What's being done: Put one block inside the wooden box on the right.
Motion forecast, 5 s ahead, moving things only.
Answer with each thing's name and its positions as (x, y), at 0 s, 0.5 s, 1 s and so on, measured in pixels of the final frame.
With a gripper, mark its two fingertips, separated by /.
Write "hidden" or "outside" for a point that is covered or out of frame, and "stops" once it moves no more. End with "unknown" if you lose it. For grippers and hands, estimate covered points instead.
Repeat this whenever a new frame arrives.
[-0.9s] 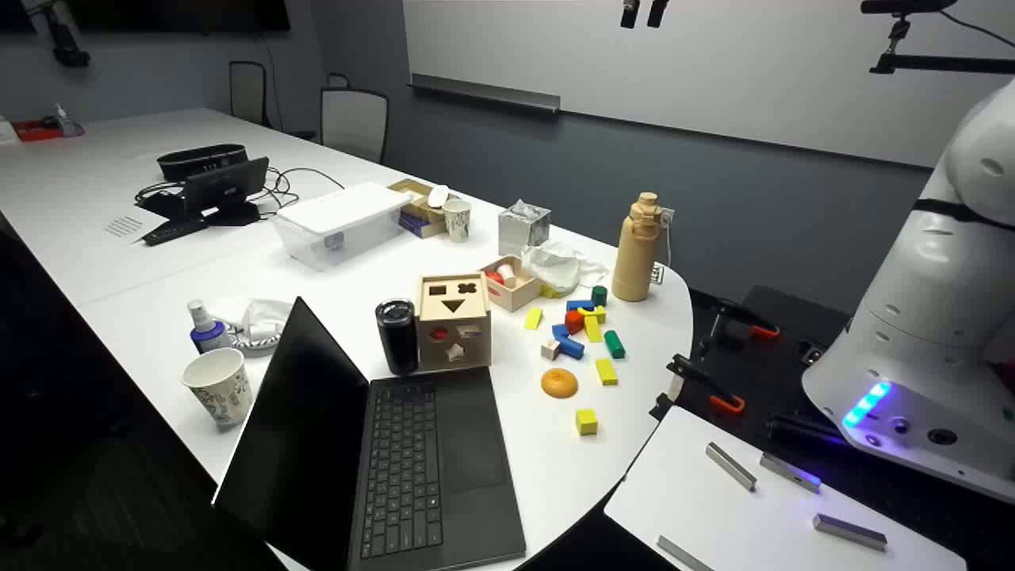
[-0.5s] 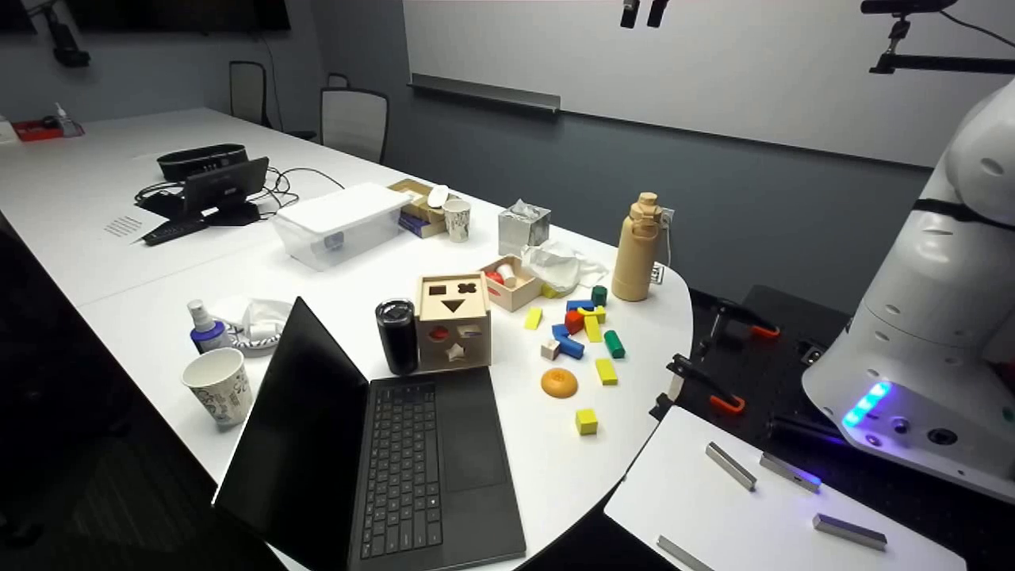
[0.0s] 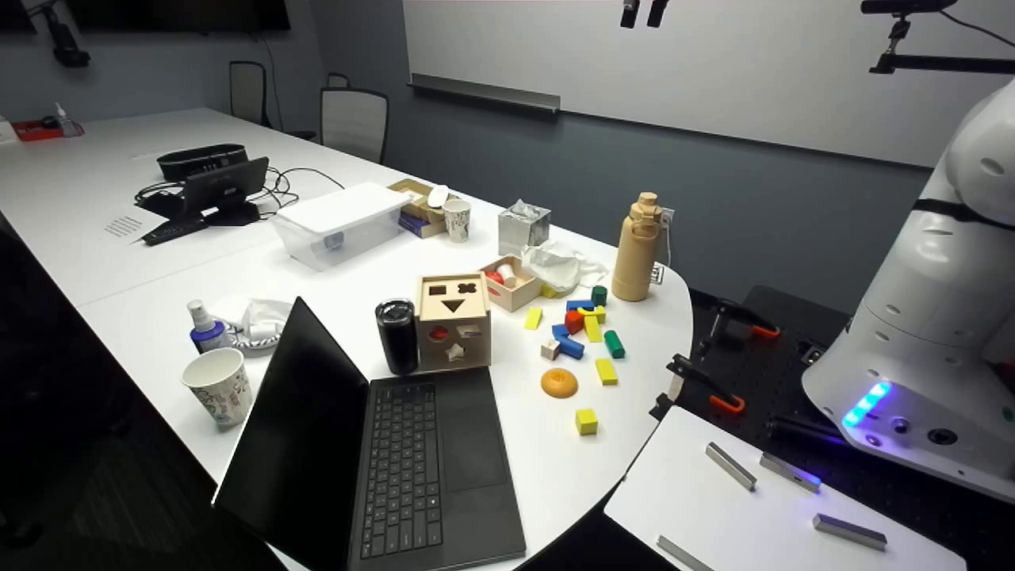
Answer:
small plain wooden block: (550, 349) (550, 349) (550, 349) (550, 349) (550, 349) (550, 349) (550, 349) (550, 349) (547, 326) (541, 282) (535, 239)
gripper: (650, 26)/(627, 27) (623, 37)/(599, 40) (593, 80)/(564, 85) (557, 187)/(523, 188) (549, 281)/(507, 282) (570, 340)/(525, 341) (573, 347)/(530, 345) (574, 353)/(534, 350) (569, 356)/(541, 353) (558, 337)/(544, 336) (547, 248)/(533, 248)

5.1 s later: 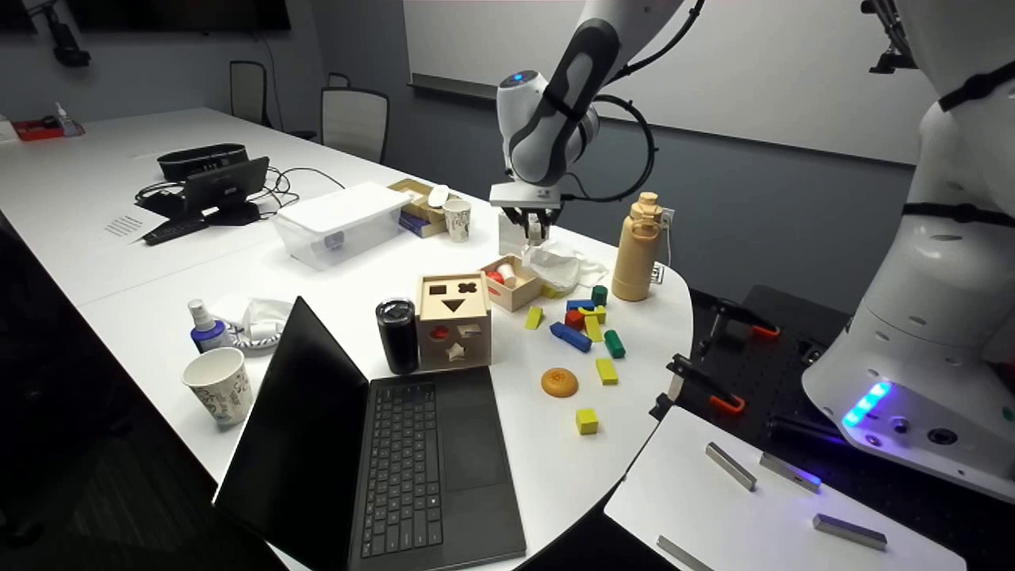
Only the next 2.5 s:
small plain wooden block: (534, 233) (506, 216) (504, 232) (498, 245) (498, 261) (496, 278)
gripper: (542, 237)/(529, 237) (509, 220)/(496, 219) (513, 239)/(500, 238) (504, 253)/(491, 252) (510, 264)/(490, 263) (513, 254)/(479, 249)

